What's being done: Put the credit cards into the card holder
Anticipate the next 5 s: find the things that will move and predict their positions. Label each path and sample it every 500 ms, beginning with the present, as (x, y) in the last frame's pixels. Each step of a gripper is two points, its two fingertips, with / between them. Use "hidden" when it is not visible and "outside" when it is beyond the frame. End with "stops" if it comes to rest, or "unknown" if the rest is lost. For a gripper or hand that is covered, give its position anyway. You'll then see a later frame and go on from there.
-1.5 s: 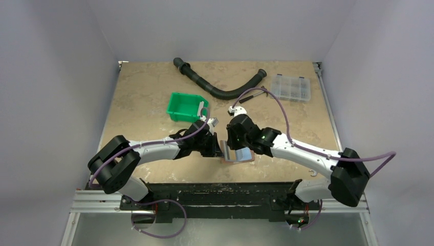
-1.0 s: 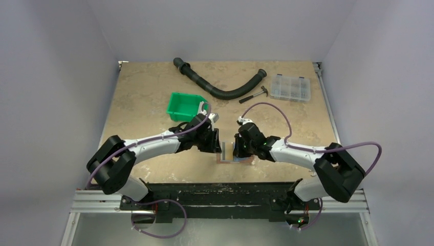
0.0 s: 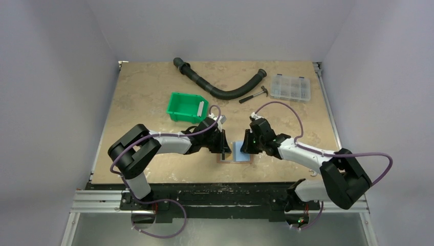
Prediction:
robot's left gripper: (230, 152)/(230, 152) (229, 152)/(230, 152) (228, 151)/(231, 151) (218, 119)/(227, 120) (194, 100)/(211, 99) (196, 110)/(211, 110) (199, 110)/(211, 110) (200, 109)/(210, 109) (201, 109)/(208, 109) (202, 108)/(207, 108) (201, 107)/(205, 107)
robot's right gripper: (241, 149)/(243, 150) (237, 151)/(241, 151) (238, 150)/(243, 151) (233, 140)/(244, 140) (229, 138)/(240, 138) stops

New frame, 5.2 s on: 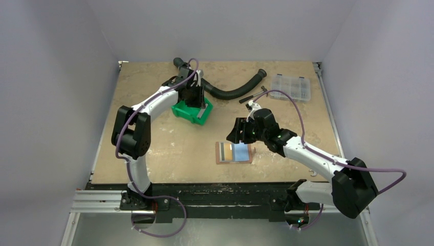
gold credit card with black stripe: hidden hidden hidden hidden (203, 112) (204, 110) (210, 109) (226, 148) (229, 159) stops
robot's left gripper: (201, 106)/(205, 106) (198, 110)/(212, 110) (202, 111)/(210, 111) (204, 110)/(207, 110) (204, 109)/(205, 109) (204, 106)/(205, 106) (211, 92)/(211, 92) (222, 152)/(223, 152) (227, 156)/(227, 156) stops
robot's right gripper: (227, 137)/(237, 137) (227, 137)/(237, 137) (227, 137)/(237, 137) (227, 138)/(236, 137) (227, 138)/(236, 137) (226, 138)/(235, 138) (231, 137)/(240, 137) (239, 143)/(242, 143) (244, 149)/(245, 149) stops

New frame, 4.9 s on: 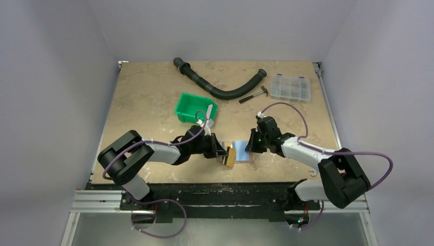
gold credit card with black stripe: (230, 157) (232, 154) (233, 151) (235, 149) (235, 149) (237, 151) (238, 151) (239, 153) (236, 153) (230, 154) (230, 154)
robot's left gripper: (228, 154)/(228, 154) (231, 153)/(231, 153) (231, 149)/(231, 149) (232, 146)/(232, 146) (233, 146)/(233, 146) (234, 147)/(240, 145) (234, 147)/(245, 146) (237, 148)/(249, 147) (232, 149)/(248, 149) (225, 149)/(242, 150) (220, 147)/(235, 147)

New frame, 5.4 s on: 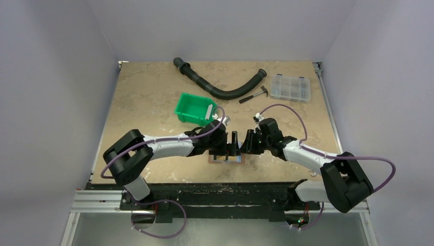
robot's left gripper: (225, 153)/(240, 154) (231, 157)/(245, 157) (228, 154)/(243, 156) (231, 153)/(241, 154) (228, 156)/(234, 157) (228, 156)/(233, 157) (227, 155)/(233, 156) (212, 135)/(221, 136) (202, 134)/(212, 135) (200, 124)/(217, 126) (203, 114)/(219, 115)
robot's right gripper: (239, 150)/(243, 151) (239, 151)/(242, 151) (240, 151)/(243, 151) (240, 151)/(243, 152) (238, 152)/(242, 153) (237, 153)/(241, 154) (234, 153)/(237, 153) (225, 156)/(229, 156) (215, 151)/(221, 152) (215, 154)/(222, 154) (223, 143)/(230, 143)

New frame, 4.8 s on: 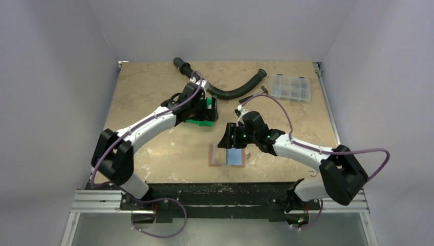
gold credit card with black stripe: hidden hidden hidden hidden hidden (211, 113) (207, 107) (211, 107) (220, 113) (228, 118) (234, 142)
robot's left gripper: (200, 116)/(218, 118) (205, 112)/(222, 113) (207, 114)/(221, 115) (209, 112)/(219, 112) (211, 112)/(216, 112) (212, 111)/(214, 112) (208, 103)/(208, 103) (214, 91)/(214, 91) (221, 110)/(221, 110) (229, 117)/(229, 117) (216, 138)/(221, 138)
robot's right gripper: (218, 145)/(226, 145) (226, 149)/(233, 149) (226, 149)/(233, 148) (226, 149)/(233, 149) (226, 149)/(233, 149) (226, 150)/(232, 149) (226, 150)/(232, 150) (222, 134)/(225, 134) (229, 120)/(231, 120) (231, 121)/(231, 121) (236, 142)/(236, 142)

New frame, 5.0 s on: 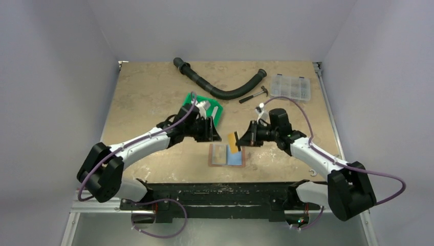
gold credit card with black stripe: (234, 142) (235, 157) (232, 157) (230, 155) (226, 152) (223, 153) stops
robot's left gripper: (216, 139)/(221, 139) (217, 159)/(218, 159) (219, 157)/(219, 157) (219, 158)/(219, 158) (218, 158)/(218, 158) (216, 158)/(216, 158) (207, 155)/(207, 155) (208, 157)/(208, 157) (209, 157)/(209, 157) stops
robot's right gripper: (236, 143)/(236, 143) (237, 159)/(237, 159) (235, 157)/(235, 157) (232, 154)/(232, 154) (230, 153)/(230, 153) (225, 154)/(225, 155) (225, 151)/(225, 151) (223, 150)/(223, 150) (222, 151)/(224, 152) (220, 149)/(228, 149) (218, 152)/(225, 150)

